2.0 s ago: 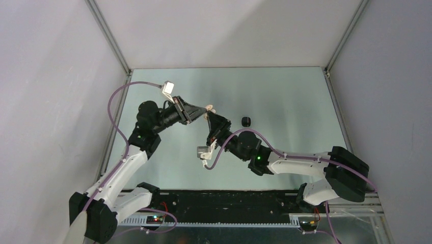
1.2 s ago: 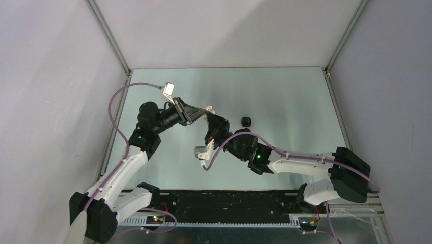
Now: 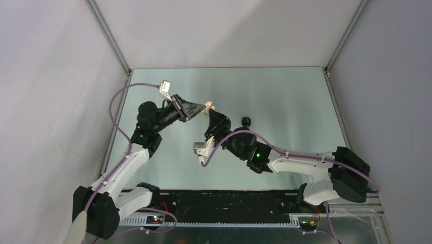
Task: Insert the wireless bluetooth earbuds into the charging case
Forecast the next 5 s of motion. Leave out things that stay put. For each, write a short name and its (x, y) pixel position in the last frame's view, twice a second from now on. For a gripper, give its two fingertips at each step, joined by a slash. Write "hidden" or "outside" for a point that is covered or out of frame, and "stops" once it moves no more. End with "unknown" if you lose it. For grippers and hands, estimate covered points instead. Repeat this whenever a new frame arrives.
robot's right gripper: (209, 113)/(209, 110) (209, 112)/(208, 109) (209, 108)/(209, 108) (212, 110)/(212, 110) (210, 109)/(210, 109) (208, 112)/(208, 112) (210, 111)/(210, 111) (210, 114)/(210, 113) (212, 118)/(213, 115) (212, 120)/(212, 113) (217, 133)/(218, 114)

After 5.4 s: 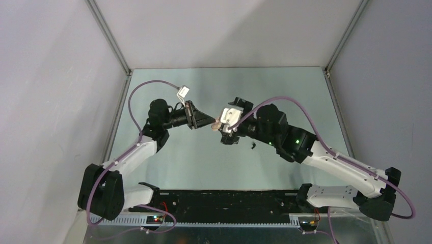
beige charging case: (217, 125) (216, 129) (215, 132) (215, 135) (215, 135) (218, 134) (219, 136) (217, 137) (212, 135) stops
robot's left gripper: (214, 119)/(215, 120) (216, 126)/(216, 126) (215, 128)/(215, 128) (215, 128)/(215, 129) (215, 128)/(215, 129) (216, 129)/(216, 130) (218, 132)/(218, 133) (215, 131)/(216, 131) (209, 130)/(211, 129) (200, 117)/(207, 118) (185, 105)/(196, 108)
robot's right gripper: (219, 129)/(227, 105) (216, 136)/(224, 115) (215, 136)/(223, 117) (216, 134)/(225, 115) (217, 137)/(224, 118) (231, 133)/(238, 113) (234, 145)/(239, 128) (240, 144)/(246, 126) (242, 142)/(249, 125) (244, 132)/(253, 118) (248, 121)/(259, 117)

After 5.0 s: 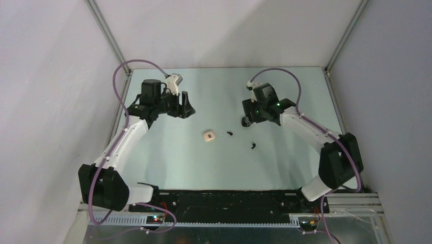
black charging case: (246, 121) (246, 121) (246, 121) (246, 121) (245, 120) (242, 117) (228, 106) (224, 104) (224, 103) (224, 104) (219, 110)
robot's left gripper: (184, 107)/(195, 110) (180, 117)/(192, 119) (182, 116)/(193, 118) (183, 117)/(194, 119) (184, 117)/(195, 119) (191, 111)/(200, 113) (212, 100)/(217, 109) (217, 101)/(223, 111) (221, 101)/(225, 107) (223, 105)/(224, 107) (218, 112)/(218, 114)
robot's right gripper: (246, 121)/(258, 117) (241, 120)/(250, 118) (242, 122)/(251, 121) (242, 120)/(250, 120) (242, 121)/(251, 120) (243, 120)/(250, 116) (226, 111)/(231, 102) (221, 107)/(226, 97) (220, 107)/(225, 98) (224, 113)/(232, 95) (231, 129)/(231, 111)

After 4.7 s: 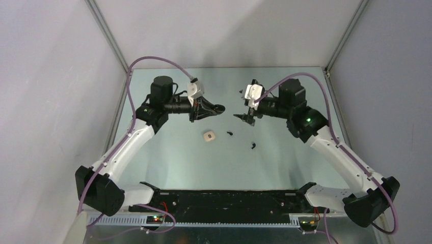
robot's left gripper: (217, 110)/(218, 112) (218, 113)/(218, 115) (219, 113)/(218, 116) (218, 113)/(218, 115) (219, 113)/(219, 115) (219, 113)/(219, 115) (217, 107)/(219, 116) (215, 96)/(221, 105) (223, 102)/(226, 105) stops
robot's right gripper: (233, 115)/(238, 94) (225, 130)/(225, 115) (223, 115)/(224, 105) (224, 110)/(226, 102) (223, 109)/(224, 103) (224, 107)/(224, 105) (223, 107)/(223, 107) (230, 103)/(230, 103) (229, 103)/(229, 103) stops

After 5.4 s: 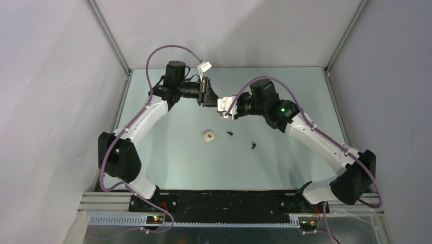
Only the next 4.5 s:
robot's left gripper: (224, 104)/(225, 105) (221, 102)/(222, 103) (219, 101)/(220, 102) (216, 105)/(217, 106) stops
robot's right gripper: (226, 104)/(226, 101) (248, 110)/(254, 93) (259, 140)/(264, 138) (252, 140)/(256, 138) (250, 136)/(253, 134) (251, 141)/(256, 138) (253, 144)/(256, 141) stops

